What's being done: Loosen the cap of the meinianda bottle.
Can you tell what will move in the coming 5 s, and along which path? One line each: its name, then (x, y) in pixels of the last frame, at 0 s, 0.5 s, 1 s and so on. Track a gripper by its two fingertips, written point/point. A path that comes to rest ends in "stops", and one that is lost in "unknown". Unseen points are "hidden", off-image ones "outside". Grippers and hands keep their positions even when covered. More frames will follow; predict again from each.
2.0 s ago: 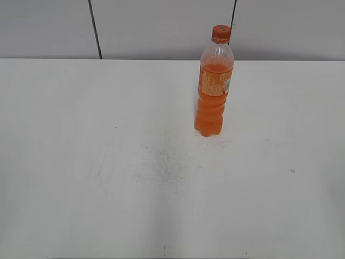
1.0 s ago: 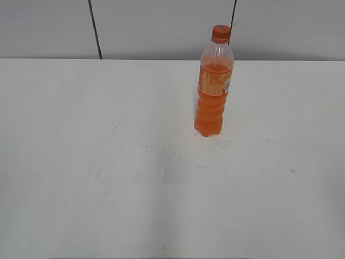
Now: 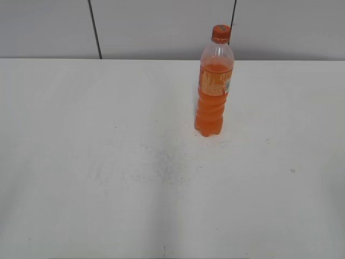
orange soda bottle: (214, 84) (214, 84) (214, 84) (214, 84) (214, 84) (214, 84) (214, 84) (214, 84) (216, 86) (228, 96) (240, 103)
orange bottle cap: (221, 33) (221, 33) (221, 33) (221, 33) (221, 33) (221, 33) (221, 33) (221, 33) (224, 35) (239, 44) (252, 50)
robot's left gripper: outside outside outside (20, 30)/(45, 36) (108, 69)/(113, 85) (174, 90)/(177, 107) (205, 90)/(210, 107) (218, 90)/(225, 107) (218, 93)/(224, 105) (226, 108)/(228, 121) (243, 114)/(247, 128)

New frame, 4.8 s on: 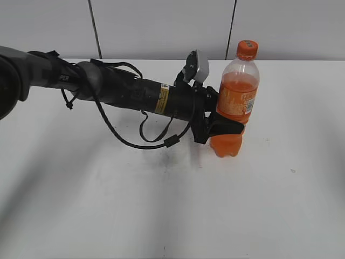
orange soda bottle: (236, 101) (246, 105) stops
orange bottle cap: (247, 49) (260, 52) (260, 52) (260, 52) (260, 53) (260, 54) stops
robot's left gripper: (239, 113)/(243, 127) (250, 117)/(254, 131) stops
robot's right gripper: outside outside (255, 45)/(276, 40) (245, 55)/(266, 51) (250, 56)/(262, 51) (259, 61)/(256, 48) (254, 44)/(269, 24) (248, 42)/(275, 39) (251, 60)/(271, 57) (252, 62)/(265, 57) (262, 66)/(258, 53)

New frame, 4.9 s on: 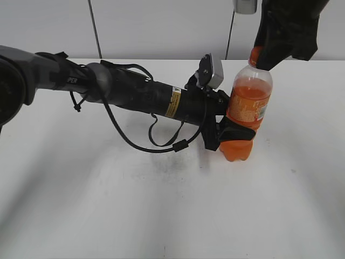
robot's right gripper: (262, 66)/(258, 53) (253, 57)/(258, 35) (253, 46)/(276, 42) (248, 56)/(267, 53) (257, 61)/(259, 49) (258, 63)/(255, 43) (255, 37)/(278, 32) (252, 51)/(271, 48) (253, 57)/(263, 50) (259, 60)/(259, 46) (260, 27)/(287, 20)

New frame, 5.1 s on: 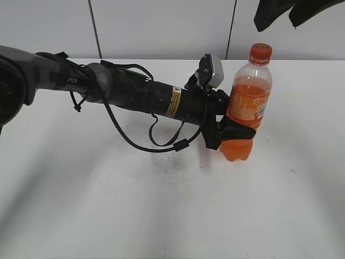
robot's right gripper: (260, 26)/(288, 22) (247, 51)/(272, 48) (252, 54)/(263, 48) (258, 55)/(257, 43) (259, 49)/(258, 42) (258, 47)/(258, 42) (267, 16)/(280, 7) (246, 40)/(273, 35) (244, 53)/(264, 49) (251, 54)/(262, 48) (257, 57)/(253, 44)

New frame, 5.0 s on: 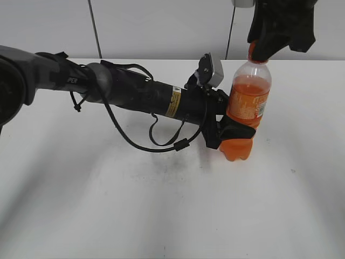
orange bottle cap: (259, 50) hidden hidden (310, 123) (305, 131) (303, 132) stops
robot's left gripper: (249, 118)/(254, 132) (249, 118)/(254, 133) (249, 118)/(254, 133) (250, 118)/(254, 133) (250, 118)/(254, 133) (247, 118)/(251, 133) (215, 124)/(214, 142) (176, 79)/(181, 92) (77, 21)/(95, 33) (33, 83)/(50, 92) outside/(19, 42)
robot's right gripper: (256, 57)/(252, 44) (281, 25)/(292, 18) (328, 76)/(342, 74) (300, 125)/(312, 124) (296, 132)/(310, 131) (290, 135)/(316, 134) (291, 131)/(317, 129) (307, 81)/(334, 76) (338, 34)/outside outside outside

